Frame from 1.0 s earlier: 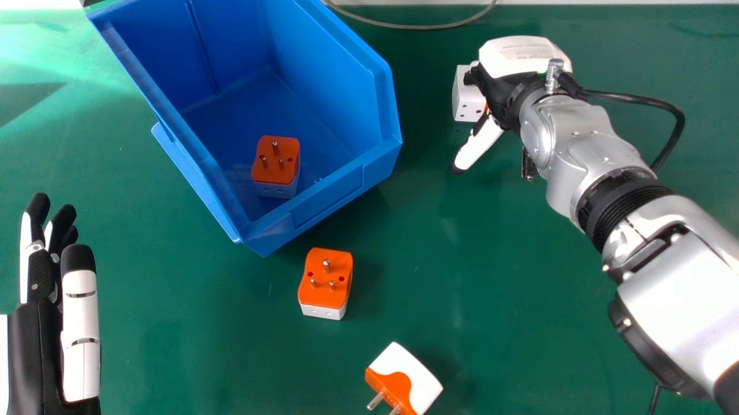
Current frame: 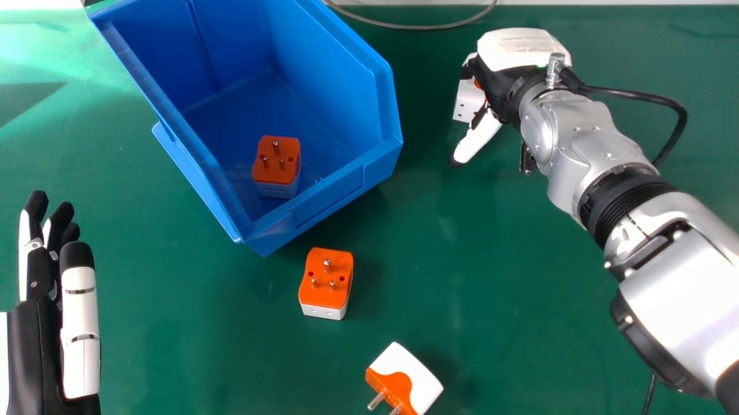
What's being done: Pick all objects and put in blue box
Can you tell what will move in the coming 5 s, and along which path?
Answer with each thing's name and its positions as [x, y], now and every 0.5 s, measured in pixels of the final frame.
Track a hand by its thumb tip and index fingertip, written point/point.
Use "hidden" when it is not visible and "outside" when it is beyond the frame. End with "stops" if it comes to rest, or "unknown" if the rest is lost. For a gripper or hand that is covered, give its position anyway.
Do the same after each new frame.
left robot hand: [76, 247]/[39, 196] [85, 243]/[52, 194] [78, 250]/[44, 201] [82, 248]/[45, 198] [90, 246]/[57, 194] [97, 243]/[70, 190] [96, 245]/[70, 192] [84, 252]/[55, 201] [77, 253]/[46, 204] [75, 253]/[44, 202] [74, 256]/[40, 206]
right robot hand: [455, 163]/[465, 73] [463, 154]/[475, 50] [464, 154]/[478, 46] [464, 139]/[486, 29] [443, 130]/[499, 39] [422, 120]/[511, 48] [417, 118]/[527, 60] [433, 122]/[544, 71] [438, 118]/[532, 71] [429, 136]/[501, 92] [427, 134]/[490, 91]

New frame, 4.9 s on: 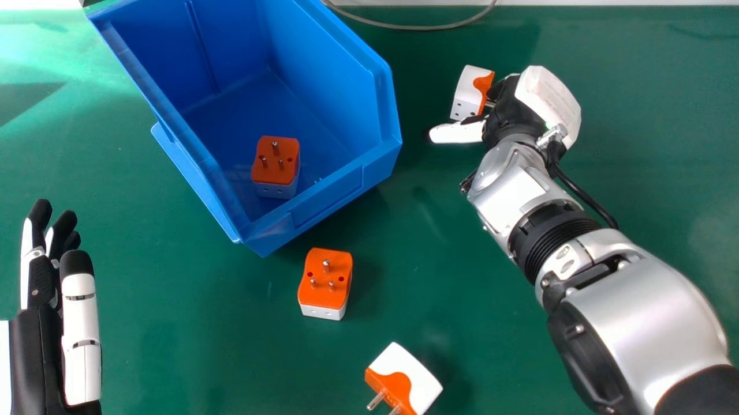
left robot hand: [76, 255]/[43, 204] [63, 263]/[28, 213] [60, 267]/[17, 219] [68, 265]/[22, 216] [74, 264]/[31, 214] [80, 263]/[40, 212] [88, 257]/[47, 207] [121, 232]/[91, 180] [149, 222]/[122, 171] [176, 218]/[148, 167] [192, 216]/[164, 165]
right robot hand: [426, 135]/[491, 92] [432, 130]/[485, 88] [443, 120]/[485, 82] [449, 111]/[486, 76] [455, 120]/[478, 77] [462, 128]/[470, 77] [464, 129]/[469, 76] [457, 134]/[470, 79] [476, 160]/[496, 102] [503, 191]/[528, 130] [520, 209]/[547, 146]

